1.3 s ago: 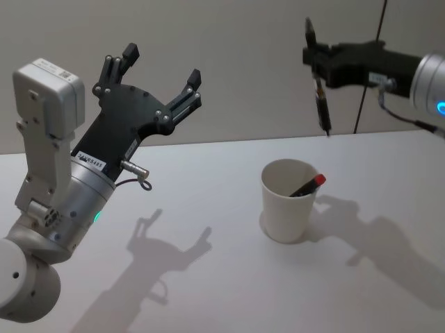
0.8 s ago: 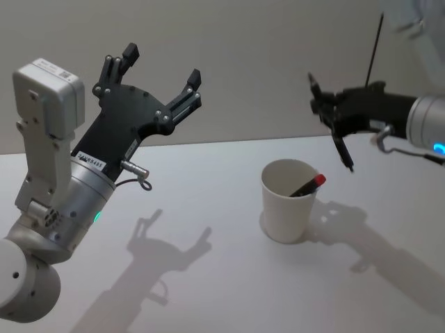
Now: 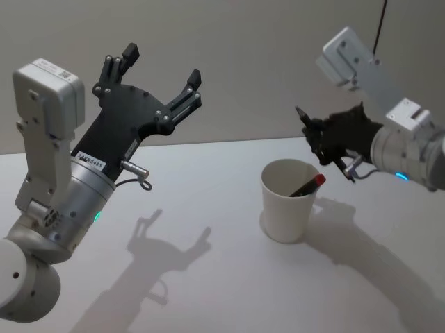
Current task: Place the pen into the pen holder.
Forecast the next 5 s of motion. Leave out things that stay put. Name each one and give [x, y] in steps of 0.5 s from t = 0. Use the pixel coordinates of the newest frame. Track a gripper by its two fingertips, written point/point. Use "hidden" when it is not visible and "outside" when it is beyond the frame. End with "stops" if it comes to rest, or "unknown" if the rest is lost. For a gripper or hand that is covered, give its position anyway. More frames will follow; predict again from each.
black pen: [325, 145] [320, 115] [297, 125] [276, 136] [268, 129] [263, 132] [257, 140] [266, 176] [270, 198] stops
white cup pen holder: [289, 200] [289, 200] [286, 201] [281, 202] stops
black marker with red end: [298, 196] [298, 196] [294, 198] [288, 200] [286, 200] [286, 200] [286, 200] [282, 200] stops
robot's right gripper: [307, 131]/[313, 125] [306, 90]/[312, 83] [278, 110]/[284, 104] [256, 126]/[261, 120] [249, 111]/[254, 105] [245, 117]/[250, 111] [239, 124]/[245, 118] [228, 133]/[248, 113] [221, 140]/[257, 105] [236, 98]/[278, 61] [272, 23]/outside

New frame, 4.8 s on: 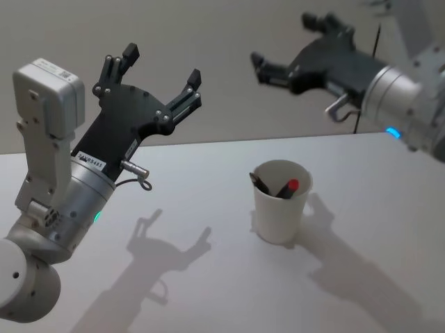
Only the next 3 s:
robot's left gripper: [138, 50]/[196, 76] [138, 50]/[196, 76] [138, 50]/[196, 76] [138, 50]/[196, 76] [139, 51]/[197, 77] [163, 84]/[214, 107] [183, 115]/[228, 137]
robot's right gripper: [257, 53]/[306, 14] outside outside outside outside outside [333, 44]/[391, 18]

